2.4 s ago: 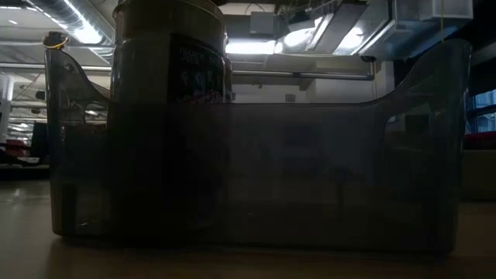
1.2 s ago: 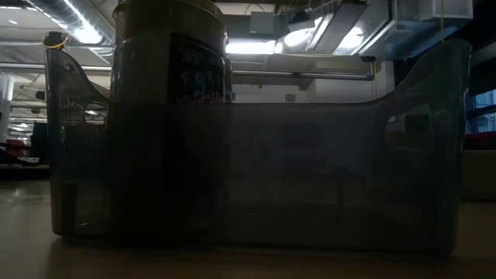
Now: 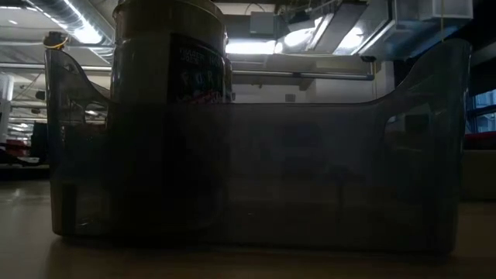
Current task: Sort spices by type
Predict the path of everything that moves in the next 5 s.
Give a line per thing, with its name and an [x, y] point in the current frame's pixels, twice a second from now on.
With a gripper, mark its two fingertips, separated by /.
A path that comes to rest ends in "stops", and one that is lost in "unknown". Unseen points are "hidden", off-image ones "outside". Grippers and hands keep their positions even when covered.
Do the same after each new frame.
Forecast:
small pale spice bottle: hidden hidden hidden [411, 44] [332, 78] [332, 126] [340, 161] [344, 171] stops
right gripper: outside outside outside [421, 41]/[413, 33] [342, 68]/[333, 61] [338, 116]/[330, 111] [343, 151]/[336, 148] [348, 160]/[341, 157] [350, 164]/[341, 160] [351, 158]/[339, 155] [352, 145]/[339, 144]

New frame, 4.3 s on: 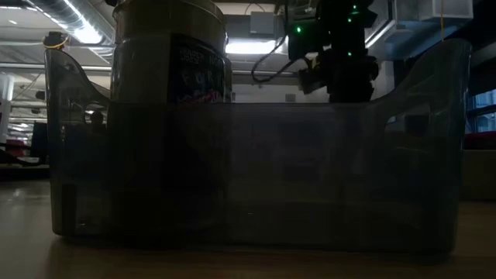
small pale spice bottle: [346, 174] [346, 174] [346, 174] [346, 174] [346, 174] [346, 174] [344, 170] [329, 147] [296, 118] [270, 121] [263, 140]
right gripper: [351, 164]/[339, 159] [352, 150]/[339, 148] [353, 137]/[338, 137] [351, 121]/[339, 126] [343, 109]/[344, 119] [345, 135]/[339, 142] [344, 145]/[337, 147] [328, 129]/[323, 128] [297, 104]/[292, 102] [270, 107]/[266, 105] [262, 126]/[258, 124]

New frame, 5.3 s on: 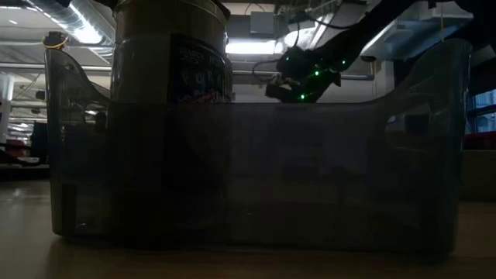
right gripper: [265, 139]/[261, 137] [263, 143]/[259, 143] [275, 107]/[279, 106] [308, 62]/[312, 58] outside outside outside outside outside outside outside

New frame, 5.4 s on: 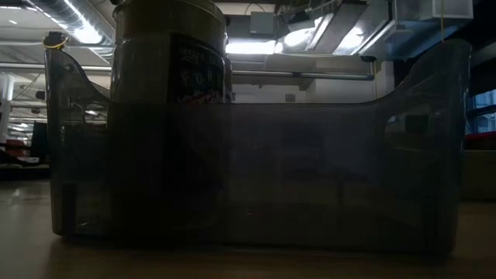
spice jar with brown lid: hidden hidden hidden hidden hidden hidden hidden hidden [484, 109] [473, 119] [460, 133]
right gripper: outside outside outside outside outside outside outside outside [463, 85]/[494, 81] [447, 98]/[494, 94] [427, 114]/[492, 110]

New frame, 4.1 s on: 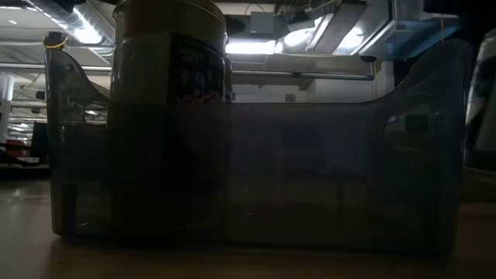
spice jar with brown lid: [484, 109] [471, 122] [457, 135] [447, 139] [447, 139] [434, 139] [449, 136] [466, 132] [471, 132] stops
right gripper: [463, 85]/[494, 81] [443, 101]/[493, 97] [423, 117]/[492, 113] [419, 112]/[493, 105] [403, 97]/[484, 91] [389, 85]/[457, 74] [394, 77]/[465, 69] [395, 71]/[473, 67] [396, 77]/[483, 73] [413, 76]/[492, 70] [424, 79]/[494, 72]

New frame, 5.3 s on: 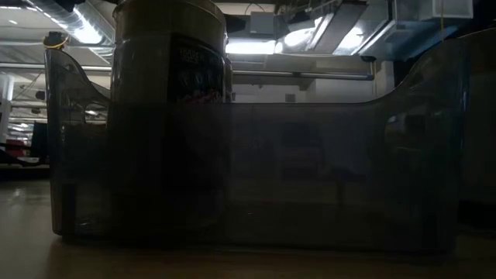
spice jar with brown lid: [471, 132] [470, 118] [460, 57] [413, 13] [328, 42] [297, 101] [291, 131] stops
right gripper: [430, 81]/[494, 74] [430, 71]/[494, 63] [420, 34]/[494, 19] outside outside [280, 51]/[279, 36] [290, 59]/[296, 51] [332, 11]/[362, 15] [361, 26]/[391, 35] [384, 51]/[413, 61] [403, 66]/[438, 75]
left gripper: [182, 74]/[205, 74] [182, 74]/[205, 74] [182, 74]/[205, 74] [182, 74]/[205, 74] [182, 74]/[205, 74] [182, 74]/[205, 74] [180, 73]/[203, 73] [175, 70]/[199, 70] [174, 72]/[198, 72] [167, 76]/[191, 76] [147, 83]/[173, 83]

